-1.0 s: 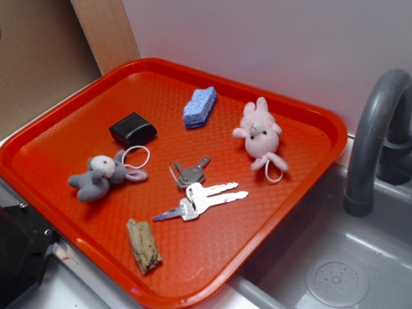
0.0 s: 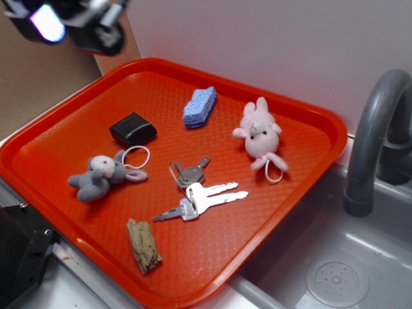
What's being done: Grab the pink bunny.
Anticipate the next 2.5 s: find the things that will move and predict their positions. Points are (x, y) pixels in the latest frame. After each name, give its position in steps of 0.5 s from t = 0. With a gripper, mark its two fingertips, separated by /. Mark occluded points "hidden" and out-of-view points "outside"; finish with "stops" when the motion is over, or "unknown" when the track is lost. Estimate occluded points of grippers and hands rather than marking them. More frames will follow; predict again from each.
pink plush bunny: (260, 135) (260, 135) (260, 135) (259, 136) (256, 134) (184, 101)
robot's right gripper: (57, 38)/(99, 45) (160, 94)/(220, 95) (211, 117)/(266, 115) (240, 129)/(280, 129) (243, 132)/(271, 134) (189, 105)/(210, 116)

